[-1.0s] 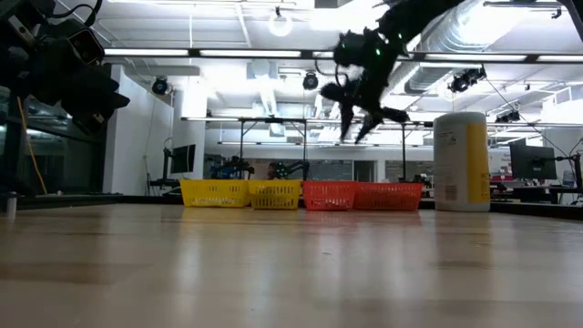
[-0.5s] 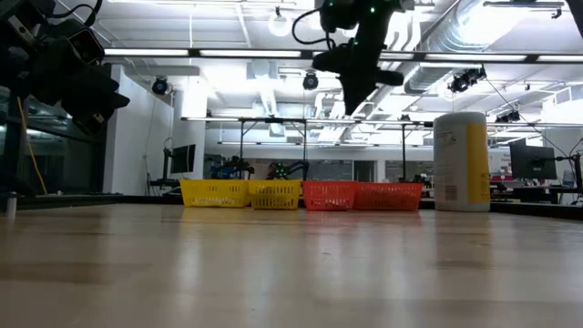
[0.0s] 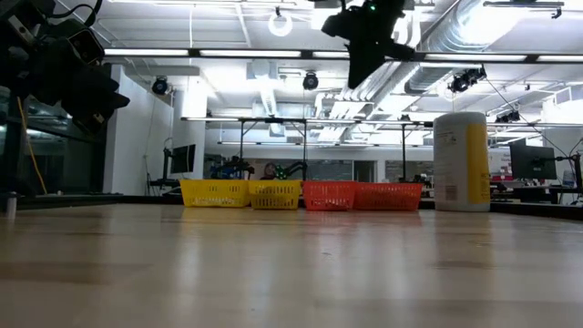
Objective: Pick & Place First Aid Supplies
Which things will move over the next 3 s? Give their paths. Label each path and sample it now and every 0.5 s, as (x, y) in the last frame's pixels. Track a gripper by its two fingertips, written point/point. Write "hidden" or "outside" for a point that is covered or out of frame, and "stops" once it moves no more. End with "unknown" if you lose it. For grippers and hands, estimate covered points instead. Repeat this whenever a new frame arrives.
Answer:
robot's right gripper: (353, 88)/(353, 88) (355, 101)/(355, 101) (406, 111)/(406, 111) (433, 107)/(433, 107) (441, 84)/(441, 84) (444, 98)/(444, 98) (444, 98)/(444, 99)

